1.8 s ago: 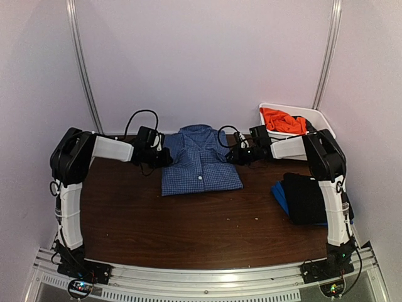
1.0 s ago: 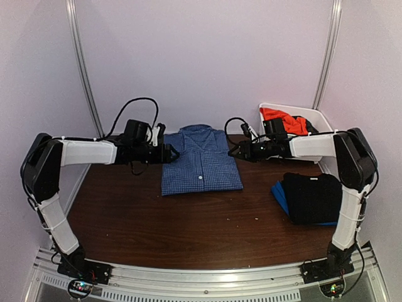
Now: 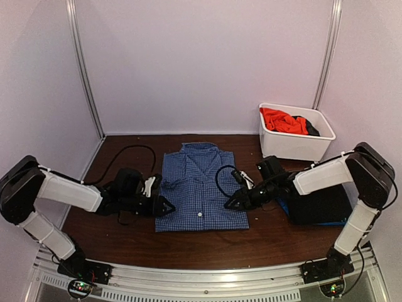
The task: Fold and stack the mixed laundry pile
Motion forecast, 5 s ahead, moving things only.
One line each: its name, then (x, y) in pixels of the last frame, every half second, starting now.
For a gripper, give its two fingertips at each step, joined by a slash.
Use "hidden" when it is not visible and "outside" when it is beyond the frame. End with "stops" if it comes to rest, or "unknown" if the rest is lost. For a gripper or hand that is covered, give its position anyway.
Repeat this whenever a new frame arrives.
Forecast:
blue checked shirt: (200, 190) (201, 191) (201, 191) (201, 191) (201, 191) (201, 191) (201, 191) (201, 191) (201, 191) (203, 194) (207, 206)
robot's left gripper: (166, 209)/(174, 208) (173, 201)/(181, 201) (163, 182)/(170, 180) (190, 202)/(200, 206) (197, 228)/(208, 227) (175, 228)/(186, 226) (170, 197)/(189, 218) (184, 221)/(186, 241) (195, 221)/(195, 231) (193, 216)/(193, 216) (192, 237)/(192, 237)
robot's right gripper: (225, 206)/(230, 206) (219, 191)/(223, 191) (220, 184)/(226, 184) (215, 207)/(222, 209) (209, 217)/(217, 224) (225, 219)/(233, 225) (213, 178)/(219, 177) (199, 186)/(203, 185) (196, 194)/(198, 193) (196, 200)/(199, 199) (198, 198)/(202, 196)

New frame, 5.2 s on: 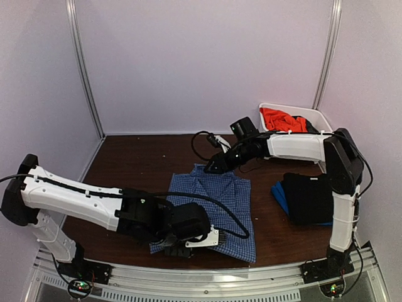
blue checked shirt: (209, 213) (210, 204) (211, 198) (211, 195) (207, 208) (203, 218) (203, 218) (203, 217) (203, 221) (202, 227) (202, 232)
robot's left gripper: (193, 238)/(193, 238) (201, 204)/(201, 205) (203, 182)/(203, 182) (202, 190)/(202, 191) (194, 205)/(194, 206) (192, 202)/(192, 203) (194, 206)/(194, 207) (197, 197)/(197, 209) (185, 199)/(187, 215) (188, 225)/(190, 239) (192, 236)/(194, 251)
robot's right gripper: (205, 172)/(211, 170) (213, 170)/(221, 168) (213, 175)/(219, 174) (209, 172)/(214, 170) (198, 205)/(202, 202) (198, 210)/(202, 207) (202, 184)/(208, 182) (213, 176)/(221, 174) (201, 193)/(205, 190) (211, 184)/(216, 182) (207, 181)/(212, 178)

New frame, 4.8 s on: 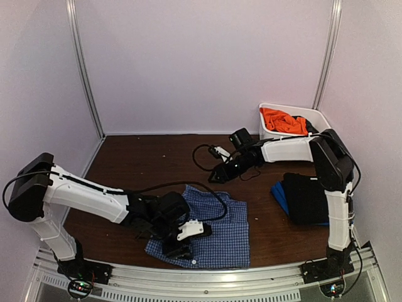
blue checked shirt: (202, 232) (202, 232) (201, 232) (200, 233) (200, 234) (200, 230) (200, 224) (199, 221) stops
robot's left gripper: (189, 244)/(191, 258) (199, 208)/(202, 223) (196, 221)/(197, 232) (199, 223)/(199, 223) (199, 224)/(199, 234) (200, 222)/(200, 223) (200, 197)/(200, 197) (198, 194)/(198, 194) (199, 185)/(201, 195) (158, 186)/(167, 193) (157, 195)/(166, 197)
robot's right gripper: (209, 181)/(215, 179) (207, 187)/(211, 185) (204, 198)/(205, 197) (204, 197)/(205, 197) (204, 197)/(205, 197) (205, 197)/(205, 197) (204, 197)/(204, 197) (204, 197)/(205, 196) (221, 168)/(229, 166) (234, 186)/(244, 186) (232, 190)/(241, 191)

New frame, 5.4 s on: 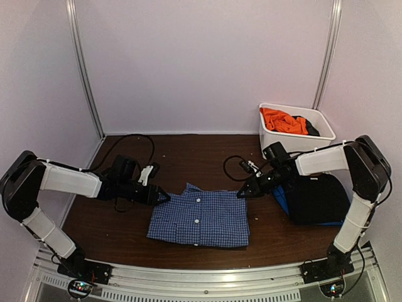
blue checked shirt: (199, 218) (202, 218) (204, 216) (203, 210) (204, 206) (209, 205) (210, 203) (208, 199) (205, 196) stops
robot's left gripper: (161, 197)/(169, 198) (167, 195)/(168, 195) (171, 191)/(174, 191) (186, 173)/(186, 173) (178, 184)/(178, 184) (182, 172)/(182, 172) (179, 187)/(179, 187) (171, 171)/(171, 171) (170, 178)/(170, 178) (158, 163)/(169, 165) (181, 206)/(190, 208)
robot's right gripper: (237, 196)/(239, 196) (242, 199)/(242, 199) (242, 203)/(242, 203) (241, 201)/(241, 201) (244, 194)/(244, 194) (255, 190)/(255, 190) (250, 190)/(250, 190) (245, 172)/(245, 172) (240, 179)/(241, 179) (239, 166)/(250, 165) (210, 203)/(219, 204)

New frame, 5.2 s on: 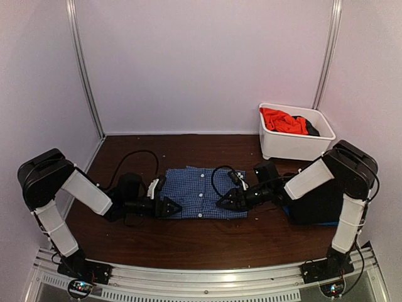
blue checked shirt: (203, 194) (203, 194) (202, 193) (195, 190) (195, 190) (195, 190) (196, 192) (198, 193) (198, 193) (198, 193) (206, 188)
robot's left gripper: (173, 209)/(181, 209) (175, 178)/(184, 179) (178, 176)/(187, 174) (157, 172)/(169, 170) (207, 179)/(215, 193) (231, 200)/(234, 211) (228, 206)/(228, 206) (234, 201)/(234, 201) (234, 200)/(234, 200) (233, 203)/(233, 203) (215, 189)/(223, 208)
robot's right gripper: (217, 205)/(225, 207) (224, 175)/(231, 177) (220, 174)/(226, 177) (231, 162)/(238, 164) (247, 181)/(255, 184) (253, 185)/(261, 189) (250, 183)/(259, 191) (236, 186)/(243, 196) (229, 190)/(235, 200) (224, 186)/(226, 193) (228, 186)/(228, 186)

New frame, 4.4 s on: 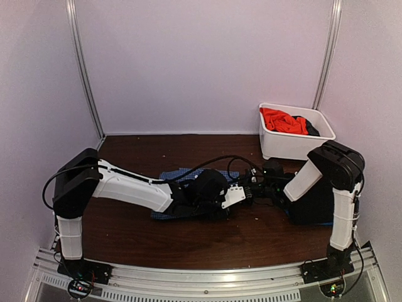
blue checked shirt: (198, 193) (201, 193) (239, 154) (229, 167) (206, 192) (202, 198) (202, 198) (199, 199) (188, 203) stops
robot's left gripper: (233, 203)/(233, 203) (221, 192)/(227, 208) (164, 169)/(185, 185) (122, 164)/(146, 169) (103, 170)/(126, 168) (123, 173)/(144, 172) (158, 184)/(173, 186) (165, 191)/(165, 191) (156, 197)/(156, 197) (151, 175)/(157, 175) (150, 189)/(157, 189)
robot's right gripper: (224, 185)/(227, 193) (227, 189)/(227, 189) (248, 153)/(248, 153) (219, 157)/(219, 157) (186, 218)/(188, 215) (172, 175)/(187, 163) (221, 174)/(232, 171) (223, 193)/(233, 190) (216, 216)/(225, 212) (221, 191)/(231, 189) (232, 186)/(241, 186)

